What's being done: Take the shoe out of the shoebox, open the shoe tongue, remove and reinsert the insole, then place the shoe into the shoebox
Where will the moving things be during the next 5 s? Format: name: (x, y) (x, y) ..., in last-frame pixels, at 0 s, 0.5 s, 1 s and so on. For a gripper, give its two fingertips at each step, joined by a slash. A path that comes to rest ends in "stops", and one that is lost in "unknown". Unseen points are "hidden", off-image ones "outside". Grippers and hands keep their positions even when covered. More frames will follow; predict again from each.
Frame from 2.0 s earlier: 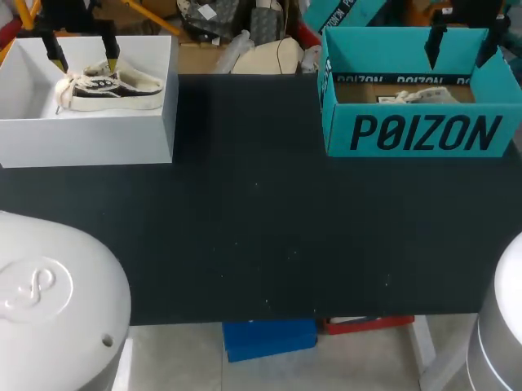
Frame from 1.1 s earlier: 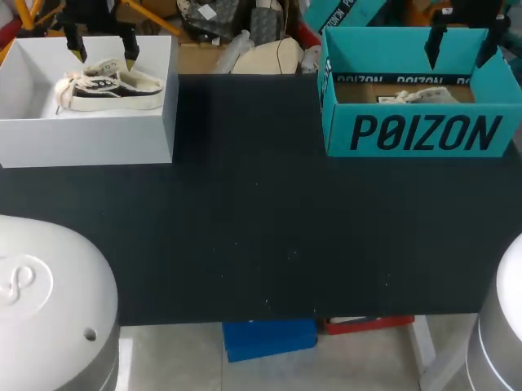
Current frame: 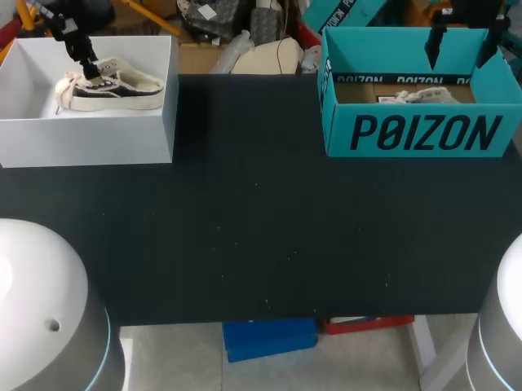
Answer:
black and white canvas sneaker: (111, 88) (111, 88) (111, 88) (111, 87) (112, 85) (115, 59) (144, 22) (198, 73) (227, 148) (238, 191) (255, 203)
robot's left gripper: (94, 61)/(100, 81) (99, 65)/(93, 80) (106, 76)/(102, 86) (118, 95)/(116, 103) (122, 97)/(122, 98) (123, 70)/(122, 71) (149, 25)/(149, 25) (211, 67)/(211, 68) (245, 161)/(245, 162) (255, 200)/(254, 202) (269, 217)/(269, 218)

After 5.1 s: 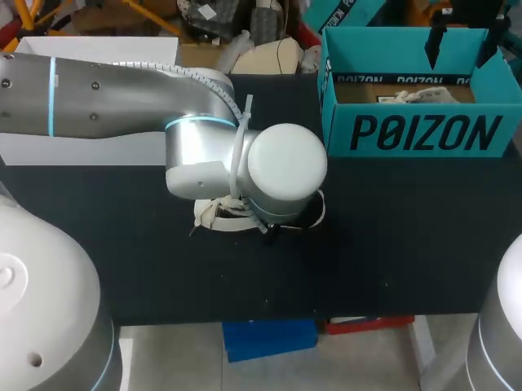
robot's left gripper: (271, 217)/(271, 219) (294, 203)/(289, 230) (267, 168)/(263, 207) (212, 158)/(208, 195) (199, 156)/(194, 193) stops
robot's right gripper: (433, 67)/(474, 66) (433, 67)/(474, 66) (433, 67)/(474, 66) (433, 67)/(474, 66) (433, 67)/(474, 66) (432, 67)/(474, 66) (363, 112)/(400, 99) (318, 148)/(343, 121) (309, 162)/(317, 131) (300, 174)/(310, 141) (306, 197)/(317, 162)

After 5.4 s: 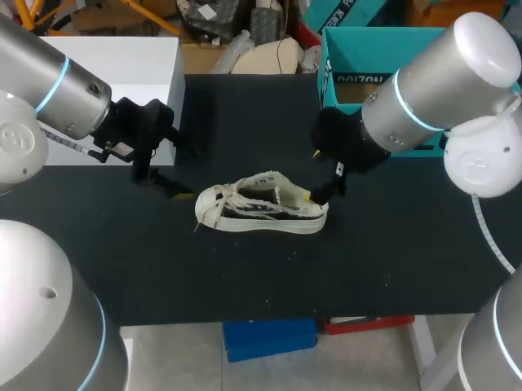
robot's left gripper: (198, 156)/(194, 193) (198, 156)/(194, 193) (198, 156)/(194, 193) (198, 156)/(194, 193) (198, 156)/(194, 193) (198, 156)/(194, 193) (198, 156)/(194, 193) (208, 149)/(214, 185) (211, 157)/(230, 184) (217, 159)/(249, 179) (214, 166)/(255, 173)
robot's right gripper: (305, 199)/(315, 164) (317, 210)/(323, 174) (316, 218)/(319, 183) (309, 221)/(312, 187) (303, 223)/(306, 191) (300, 230)/(303, 198) (298, 229)/(301, 202) stops

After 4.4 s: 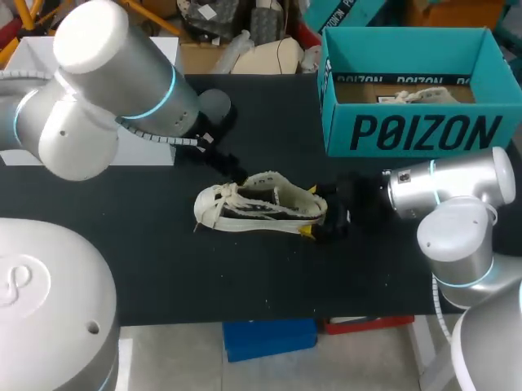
robot's left gripper: (215, 159)/(244, 181) (214, 163)/(254, 172) (236, 175)/(277, 185) (248, 186)/(287, 200) (247, 189)/(272, 202) (255, 194)/(256, 194) (262, 180)/(263, 181) (232, 185)/(233, 185) (212, 192)/(221, 194) (181, 188)/(218, 197) (175, 193)/(213, 201)

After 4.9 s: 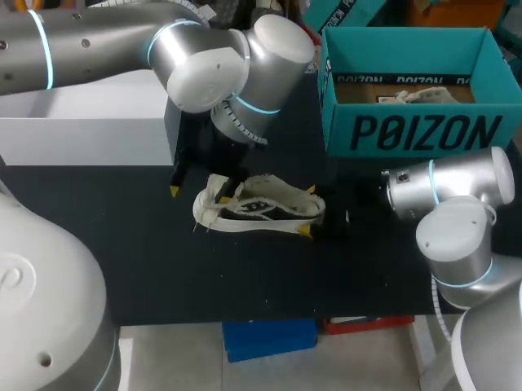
robot's left gripper: (174, 193)/(213, 201) (188, 180)/(228, 190) (251, 155)/(264, 160) (268, 160)/(268, 160) (261, 174)/(261, 174) (255, 178)/(255, 178) (264, 170)/(264, 170) (269, 185)/(269, 185) (274, 202)/(274, 202) (277, 220)/(277, 220) (280, 223)/(279, 225)

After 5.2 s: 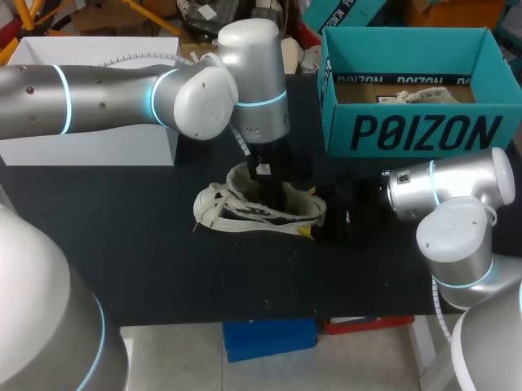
blue-backed insole: hidden hidden hidden hidden hidden hidden (271, 202) (276, 194) (282, 198) stops
robot's left gripper: (282, 218)/(278, 225) (279, 217)/(276, 227) (271, 212)/(270, 224) (269, 207)/(268, 218) (268, 201)/(268, 212) (270, 206)/(270, 209) (273, 200)/(273, 203) (282, 188)/(282, 189) (292, 190)/(291, 203) (303, 179)/(298, 204) (315, 182)/(311, 206)

